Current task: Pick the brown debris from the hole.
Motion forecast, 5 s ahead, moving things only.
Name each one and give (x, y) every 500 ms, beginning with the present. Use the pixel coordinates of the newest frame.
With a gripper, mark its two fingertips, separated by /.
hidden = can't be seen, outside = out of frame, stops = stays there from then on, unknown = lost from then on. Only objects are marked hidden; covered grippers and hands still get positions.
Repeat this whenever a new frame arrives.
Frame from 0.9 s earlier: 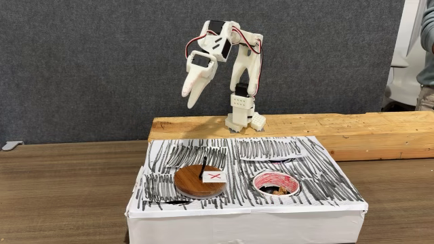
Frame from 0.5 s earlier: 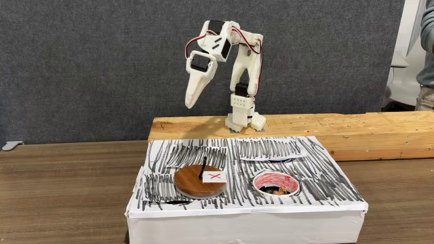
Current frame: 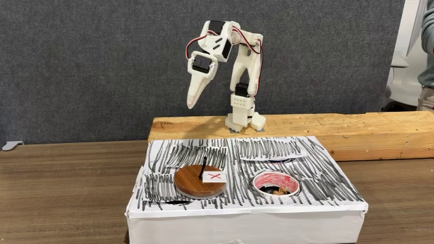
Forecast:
white robot gripper: (191, 108)/(189, 107) (232, 117)/(242, 114) (263, 133)/(281, 133) (267, 160)/(283, 165) (278, 166)/(297, 171) (289, 166)/(311, 170) (278, 171)/(300, 177) (275, 178)/(296, 185) (272, 185)/(294, 190) (269, 193)/(292, 195) (268, 193)/(282, 195)

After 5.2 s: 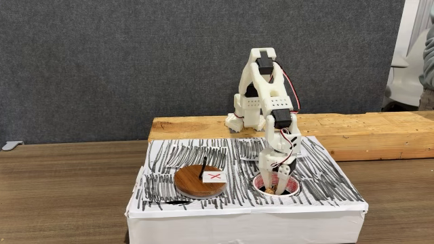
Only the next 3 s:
brown debris piece: (272, 192) (273, 174) (228, 129) (198, 93) (189, 82) (178, 113) (171, 166)
white robot gripper: (268, 193)/(278, 195) (271, 177)/(281, 180) (232, 136)/(236, 139) (204, 102)/(204, 104) (194, 92)/(192, 91) (188, 91)/(184, 86) (189, 91)/(184, 82)

